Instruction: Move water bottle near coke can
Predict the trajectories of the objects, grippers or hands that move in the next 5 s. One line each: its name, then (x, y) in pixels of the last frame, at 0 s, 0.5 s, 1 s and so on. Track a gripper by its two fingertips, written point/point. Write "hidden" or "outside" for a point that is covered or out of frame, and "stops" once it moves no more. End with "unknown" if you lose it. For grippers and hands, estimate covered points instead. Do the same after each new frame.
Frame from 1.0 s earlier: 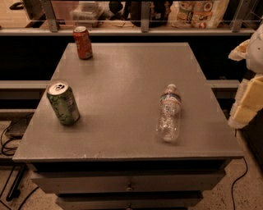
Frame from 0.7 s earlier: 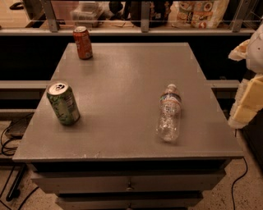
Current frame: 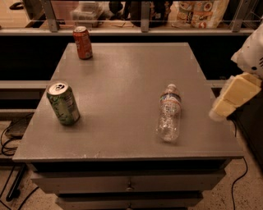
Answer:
clear plastic water bottle: (169, 114) (169, 114) (169, 114) (169, 114) (169, 114) (169, 114) (170, 111) (169, 105) (166, 93) (164, 79) (154, 70)
robot gripper with yellow fingers: (214, 117)/(233, 59) (210, 113)/(235, 59) (193, 115)/(219, 66) (170, 117)/(198, 76) (153, 117)/(184, 84) (152, 120)/(185, 94) (156, 121)/(181, 102) (160, 116)/(175, 102) (158, 105)/(172, 91) (159, 92)/(172, 78) (149, 82)/(162, 69)

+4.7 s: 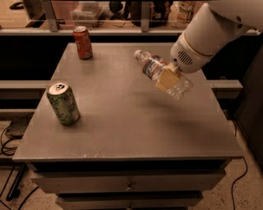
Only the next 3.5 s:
clear plastic water bottle: (164, 75) (149, 67) (135, 59) (124, 54) (119, 54) (115, 55) (111, 59) (108, 64)
robot gripper with yellow fingers: (159, 88)/(172, 74) (145, 79)/(157, 66) (130, 70)/(142, 59) (119, 64)/(131, 55) (115, 62)/(128, 56) (109, 62)/(126, 57) (99, 60)/(125, 56) (91, 57)/(125, 56)

